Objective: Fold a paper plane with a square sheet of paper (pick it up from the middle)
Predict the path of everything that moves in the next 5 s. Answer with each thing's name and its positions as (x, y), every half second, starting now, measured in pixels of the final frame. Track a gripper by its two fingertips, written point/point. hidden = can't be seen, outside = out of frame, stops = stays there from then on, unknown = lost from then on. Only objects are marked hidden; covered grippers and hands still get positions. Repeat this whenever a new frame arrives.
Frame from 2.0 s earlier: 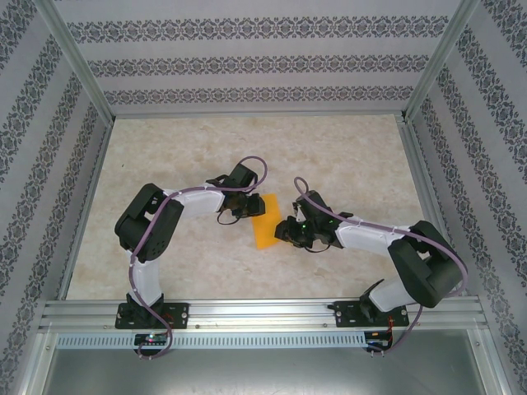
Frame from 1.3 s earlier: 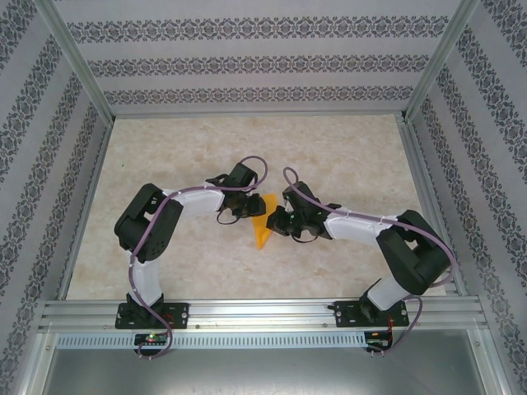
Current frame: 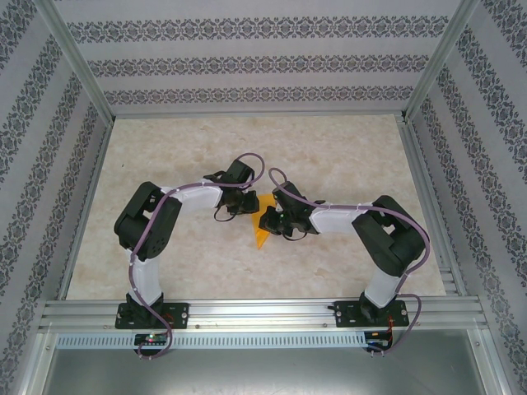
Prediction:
robot's left gripper: (252, 210)/(255, 209) (252, 210)/(255, 209) (252, 210)/(255, 210) (249, 209)/(255, 208) (233, 199)/(241, 196) (238, 211)/(241, 209) (252, 221)/(253, 221) (254, 225)/(254, 225) stops
robot's right gripper: (260, 227)/(261, 227) (260, 227)/(261, 227) (260, 227)/(261, 227) (257, 225)/(261, 227) (253, 224)/(260, 227) (258, 227)/(259, 227) (258, 227)/(258, 227) (258, 227)/(258, 227) (260, 227)/(260, 227) (266, 229)/(266, 229) (274, 222)/(274, 222)

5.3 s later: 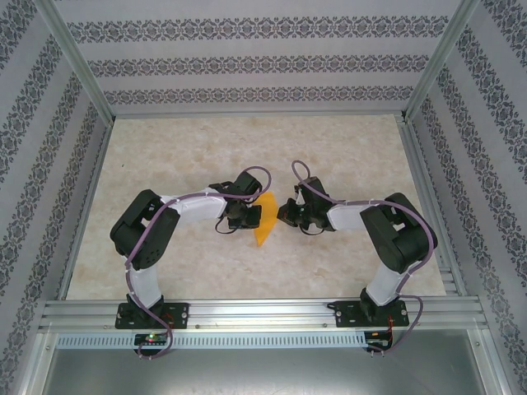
robot's left gripper: (253, 226)/(253, 226) (253, 226)/(253, 226) (253, 226)/(253, 226) (252, 227)/(253, 227) (253, 226)/(253, 226) (253, 226)/(253, 226) (253, 226)/(253, 226) (253, 226)/(253, 226) (246, 228)/(249, 227) (250, 243)/(251, 243) (255, 245)/(256, 245)
robot's right gripper: (277, 217)/(277, 217) (273, 218)/(273, 218) (281, 210)/(281, 210) (261, 237)/(261, 237) (260, 241)/(260, 241) (257, 243)/(257, 243) (259, 246)/(259, 246) (264, 231)/(264, 231) (262, 232)/(262, 232) (259, 235)/(259, 235) (259, 235)/(259, 235)

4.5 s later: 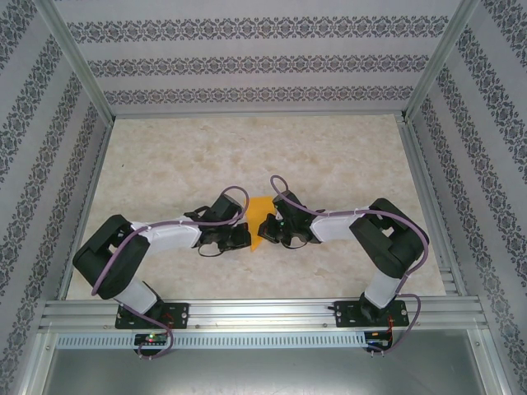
robot's left gripper: (249, 244)/(249, 243) (255, 245)/(256, 245) (255, 245)/(255, 245) (253, 246)/(254, 246) (254, 247)/(254, 247) (254, 247)/(254, 247) (258, 241)/(258, 241) (260, 242)/(260, 242) (258, 253)/(258, 253) (256, 251)/(256, 251) (253, 231)/(253, 231)
robot's right gripper: (259, 235)/(259, 235) (259, 235)/(259, 235) (258, 233)/(258, 233) (263, 231)/(263, 231) (280, 214)/(280, 214) (262, 227)/(262, 227) (261, 231)/(261, 231) (261, 230)/(261, 230) (260, 229)/(260, 229) (262, 228)/(262, 228) (268, 215)/(274, 219)

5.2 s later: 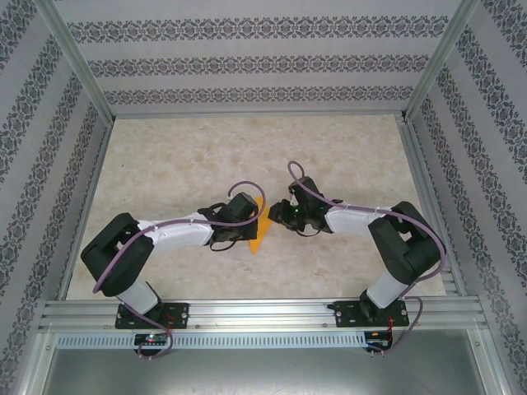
orange paper sheet: (257, 221) (256, 221) (261, 211) (266, 202) (266, 206) (266, 209) (266, 211) stops
robot's left gripper: (251, 230)/(251, 230) (245, 232)/(246, 232) (244, 232)/(245, 232) (222, 218)/(245, 215) (235, 206)/(256, 210) (248, 210)/(265, 219) (255, 217)/(264, 224) (257, 219)/(260, 221) (254, 224)/(257, 225) (256, 224)/(258, 225) (260, 226)/(261, 226)
robot's right gripper: (269, 217)/(275, 221) (265, 220)/(270, 223) (263, 220)/(263, 220) (273, 203)/(273, 203) (276, 199)/(276, 199) (274, 205)/(274, 206) (270, 207)/(270, 207) (269, 195)/(278, 208) (264, 207)/(272, 214) stops

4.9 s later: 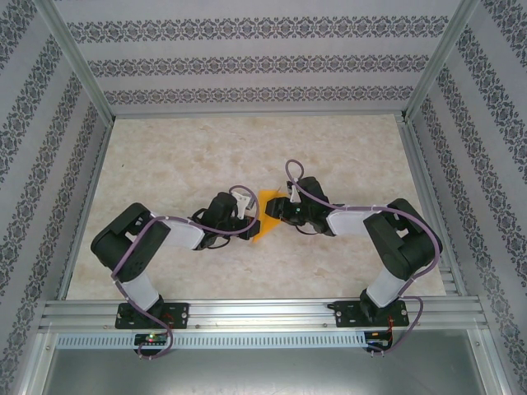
robot's left gripper: (259, 226)/(260, 226) (260, 225)/(262, 225) (259, 223)/(260, 223) (257, 220)/(262, 221) (255, 216)/(260, 216) (259, 221)/(261, 221) (258, 223)/(259, 223) (258, 224)/(259, 224) (257, 216)/(258, 216) (258, 220)/(259, 220) (258, 221)/(260, 221)

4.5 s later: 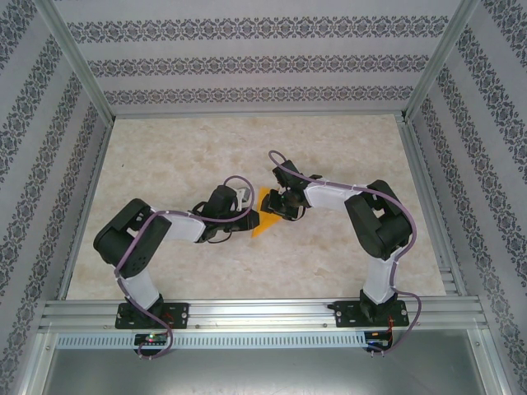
robot's right gripper: (266, 213)/(276, 217) (264, 213)/(275, 217) (264, 213)/(275, 217) (263, 213)/(275, 217) (263, 213)/(275, 218) (263, 213)/(275, 218) (263, 213)/(275, 218) (264, 208)/(276, 212) (263, 206)/(263, 207) (263, 214)/(263, 215) (272, 202)/(272, 202)

